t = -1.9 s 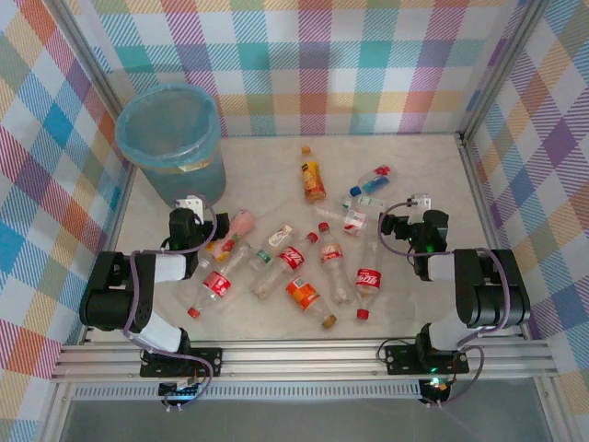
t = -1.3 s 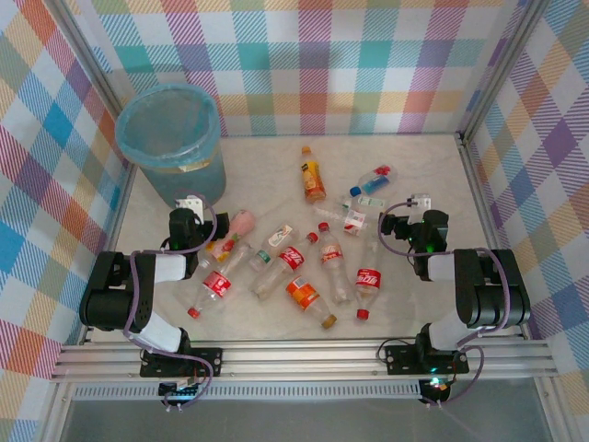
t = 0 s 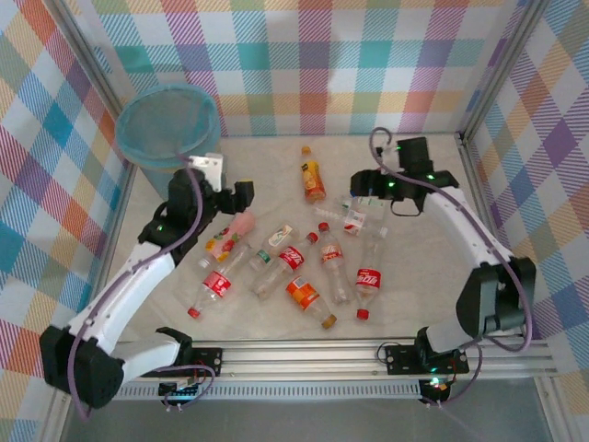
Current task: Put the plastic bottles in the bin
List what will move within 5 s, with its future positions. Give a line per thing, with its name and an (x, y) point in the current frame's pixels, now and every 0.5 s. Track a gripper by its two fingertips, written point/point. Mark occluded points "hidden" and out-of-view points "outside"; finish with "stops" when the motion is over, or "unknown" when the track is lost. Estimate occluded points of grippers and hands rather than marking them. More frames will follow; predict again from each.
clear bottle with red cap and worn red label: (335, 263) (335, 263) (335, 263) (335, 263) (335, 263) (333, 263) (319, 242) (306, 231) (289, 218) (238, 159) (156, 103)
robot's left gripper: (219, 178)/(248, 182) (227, 216)/(254, 218) (229, 225)/(256, 228) (233, 219)/(260, 221) (236, 218)/(262, 220) (241, 212)/(267, 214) (262, 196)/(284, 195) (285, 190)/(299, 187) (289, 187)/(295, 185) (200, 92)/(209, 89) (101, 61)/(111, 54)
robot's right gripper: (353, 185)/(373, 186) (303, 229)/(322, 225) (315, 237)/(330, 234) (324, 254)/(346, 250) (320, 260)/(341, 256) (322, 262)/(339, 260) (317, 242)/(331, 238) (296, 235)/(306, 228) (290, 237)/(304, 227) (282, 178)/(308, 160) (254, 179)/(277, 165)

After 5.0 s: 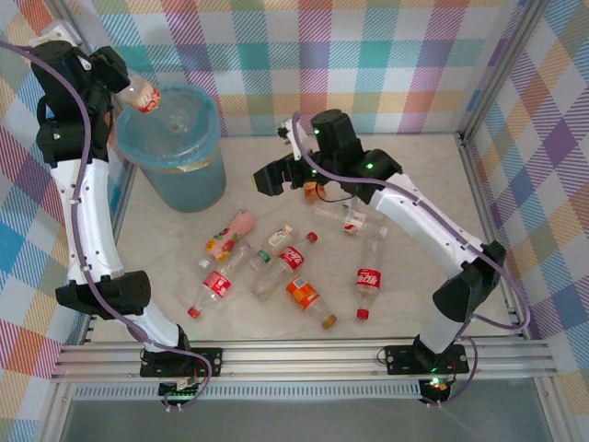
clear bottle with red cap and worn red label: (156, 103) (170, 134) (179, 144) (177, 149) (174, 154) stops
clear cola bottle with red label: (368, 276) (368, 276) (368, 276) (368, 276) (368, 276) (368, 276) (368, 276) (366, 272) (364, 255) (330, 227) (317, 219)
robot's left gripper: (100, 61)/(110, 54) (139, 97)/(148, 92) (166, 117)/(181, 112) (151, 96)/(177, 87) (236, 135)/(263, 142) (260, 179)/(285, 188) (258, 179)/(283, 187) (258, 176)/(284, 183) (273, 161)/(299, 166) (309, 180)/(329, 179) (318, 181)/(332, 181)
robot's right gripper: (253, 179)/(277, 166) (252, 199)/(275, 186) (252, 202)/(276, 189) (262, 205)/(287, 191) (316, 233)/(345, 224) (351, 253)/(383, 254) (356, 261)/(384, 267) (359, 265)/(377, 269) (356, 247)/(372, 250) (322, 220)/(334, 217) (309, 211)/(319, 205)

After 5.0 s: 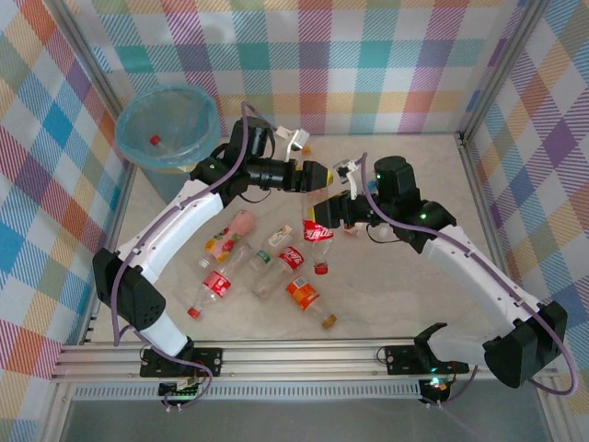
clear cola bottle with red label: (317, 219) (295, 192) (224, 134) (171, 105) (174, 122) (177, 139) (185, 165) (188, 175) (188, 175) hidden hidden
robot's left gripper: (318, 181)/(332, 181) (297, 158)/(313, 158) (192, 92)/(214, 86) (118, 64)/(141, 53) (122, 79)/(143, 71) (160, 111)/(179, 107) (165, 124)/(190, 120) (157, 96)/(185, 91) (219, 121)/(248, 127) (245, 182)/(271, 191) (238, 204)/(263, 212)
robot's right gripper: (309, 211)/(319, 205) (300, 187)/(319, 176) (301, 168)/(323, 160) (270, 173)/(290, 165) (257, 181)/(276, 171) (256, 189)/(276, 180) (257, 192)/(277, 184) (269, 194)/(293, 182) (307, 218)/(333, 205) (303, 249)/(326, 250) (297, 277)/(320, 272)

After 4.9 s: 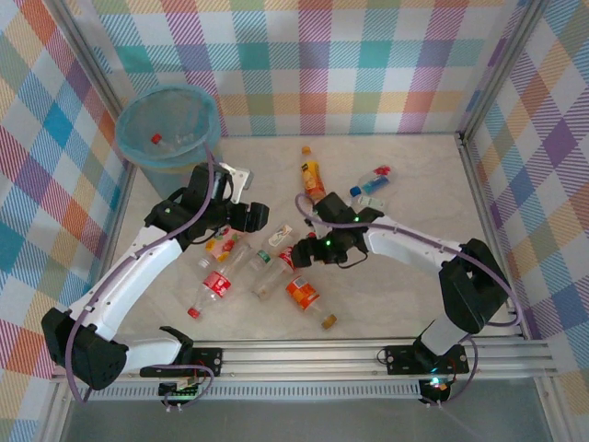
clear bottle with orange label and gold cap: (308, 300) (308, 300) (310, 299) (305, 280) (298, 251) (293, 232) (291, 219) (293, 215) (294, 212) (252, 185) (182, 141)
robot's left gripper: (239, 204)/(264, 212) (237, 203)/(263, 211) (233, 199)/(260, 206) (229, 191)/(258, 196) (254, 179)/(280, 182) (272, 182)/(292, 184) (277, 180)/(294, 183) (281, 182)/(296, 185) (287, 188)/(298, 191) (277, 179)/(289, 181) (170, 88)/(192, 83)
robot's right gripper: (296, 264)/(319, 261) (300, 302)/(321, 290) (301, 305)/(319, 293) (305, 303)/(319, 293) (290, 253)/(303, 239) (279, 229)/(292, 213) (280, 226)/(293, 210) (284, 220)/(298, 205) (280, 215)/(294, 199) (276, 220)/(301, 194) (268, 201)/(295, 172)

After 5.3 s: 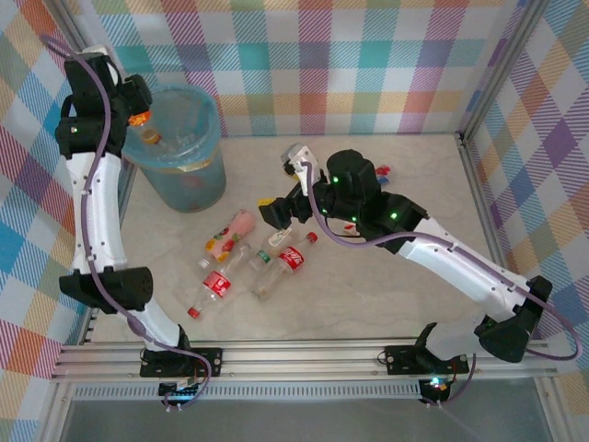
clear bottle with white cap and red-white label: (348, 219) hidden hidden hidden (348, 219) (348, 221) (348, 227) (350, 230) (343, 210) (335, 196) (325, 189)
robot's left gripper: (113, 94)/(135, 86) (128, 123)/(146, 117) (136, 134)/(161, 126) (134, 107)/(162, 99) (250, 154)/(276, 156) (281, 184)/(305, 187) (279, 183)/(303, 187) (277, 175)/(302, 180) (272, 165)/(300, 165) (293, 160)/(316, 153) (305, 159)/(323, 152)
robot's right gripper: (259, 202)/(284, 174) (242, 216)/(263, 194) (242, 216)/(263, 194) (281, 193)/(304, 175) (337, 215)/(363, 207) (336, 225)/(362, 216) (336, 233)/(360, 225) (340, 233)/(358, 228) (340, 217)/(357, 214) (332, 201)/(344, 196) (326, 197)/(337, 191)

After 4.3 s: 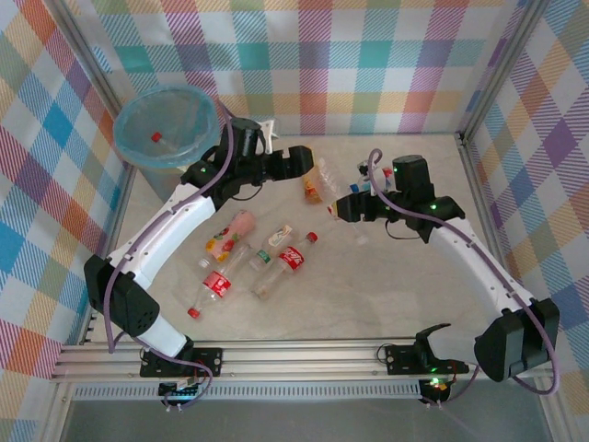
clear bottle with white cap and red-white label: (339, 198) (329, 192) (319, 186) (237, 124) (161, 104) (151, 125) (159, 140) hidden hidden hidden hidden
robot's left gripper: (284, 163)/(310, 158) (302, 158)/(322, 151) (307, 156)/(320, 151) (219, 88)/(237, 80) (96, 60)/(121, 49) (121, 101)/(144, 95) (130, 112)/(157, 107) (128, 109)/(160, 103) (139, 96)/(173, 90) (190, 142)/(225, 145) (174, 153)/(211, 154)
robot's right gripper: (335, 206)/(349, 201) (327, 196)/(339, 190) (323, 196)/(337, 189) (314, 161)/(333, 150) (266, 177)/(282, 161) (265, 187)/(281, 173) (264, 190)/(280, 176) (263, 191)/(279, 177) (271, 199)/(293, 190) (275, 247)/(302, 248) (271, 267)/(297, 275)

